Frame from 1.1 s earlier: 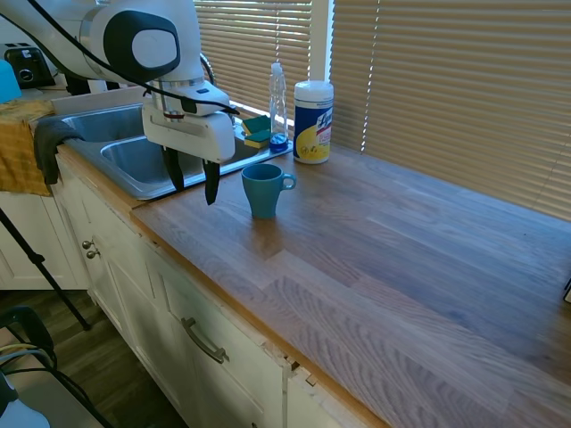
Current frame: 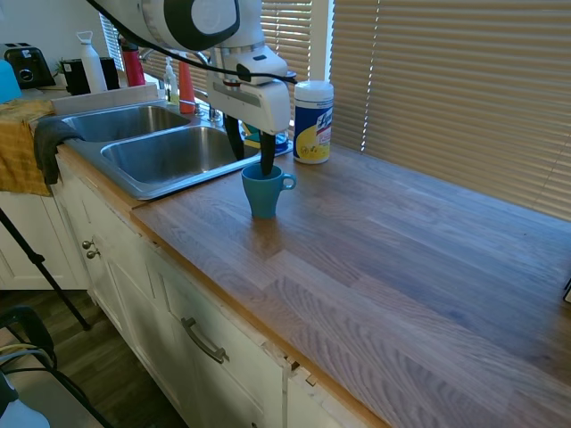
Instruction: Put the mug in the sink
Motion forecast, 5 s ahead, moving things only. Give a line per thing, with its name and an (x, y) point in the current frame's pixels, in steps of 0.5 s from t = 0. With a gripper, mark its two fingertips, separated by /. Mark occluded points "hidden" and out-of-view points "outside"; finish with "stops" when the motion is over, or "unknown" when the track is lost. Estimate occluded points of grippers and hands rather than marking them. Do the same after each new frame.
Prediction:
teal mug: (264, 190) (264, 190) (264, 190) (264, 190) (262, 189) (258, 186) (223, 151) (184, 127) (171, 141) (183, 164) (193, 177)
black two-finger robot gripper: (241, 160)/(266, 176) (258, 181)/(279, 200) (259, 199)/(277, 217) (264, 206)/(271, 215) (266, 208)/(268, 212) (263, 203)/(266, 207) (231, 166)/(234, 169) (193, 139)/(196, 141) (179, 150)/(182, 153) (190, 172)/(192, 175) (200, 186)/(203, 188)

